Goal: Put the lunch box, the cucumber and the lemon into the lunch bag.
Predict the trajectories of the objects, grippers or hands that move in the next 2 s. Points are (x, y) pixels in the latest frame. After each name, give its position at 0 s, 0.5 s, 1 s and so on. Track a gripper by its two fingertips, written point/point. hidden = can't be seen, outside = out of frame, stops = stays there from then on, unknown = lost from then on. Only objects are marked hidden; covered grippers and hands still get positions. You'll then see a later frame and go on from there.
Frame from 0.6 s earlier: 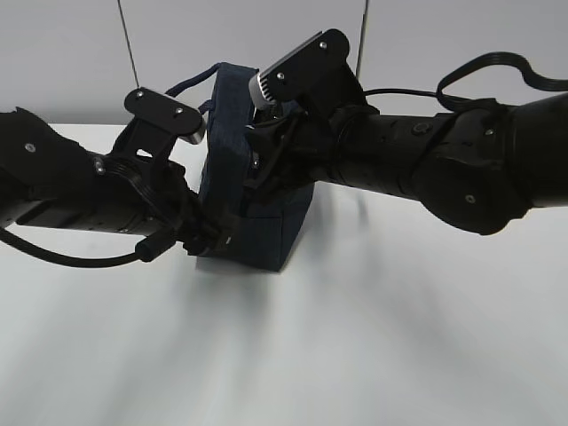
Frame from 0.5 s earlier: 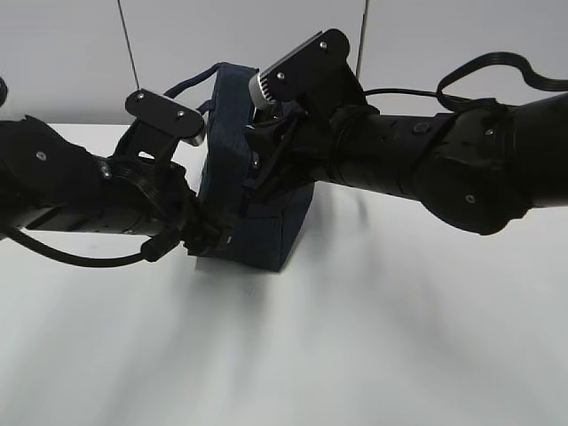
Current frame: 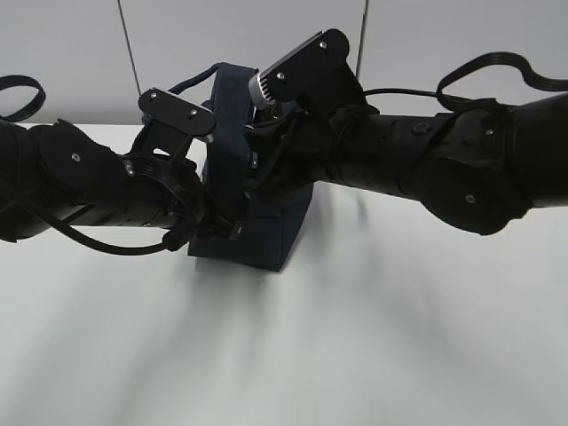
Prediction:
robot's left gripper: (211, 195)/(239, 208) (225, 203)/(226, 204) (226, 205)/(227, 205) (231, 208)/(231, 208) (237, 209)/(237, 209)
robot's right gripper: (254, 139)/(254, 139) (254, 132)/(254, 132) (259, 117)/(259, 117) (270, 94)/(270, 94) (258, 78)/(258, 78)

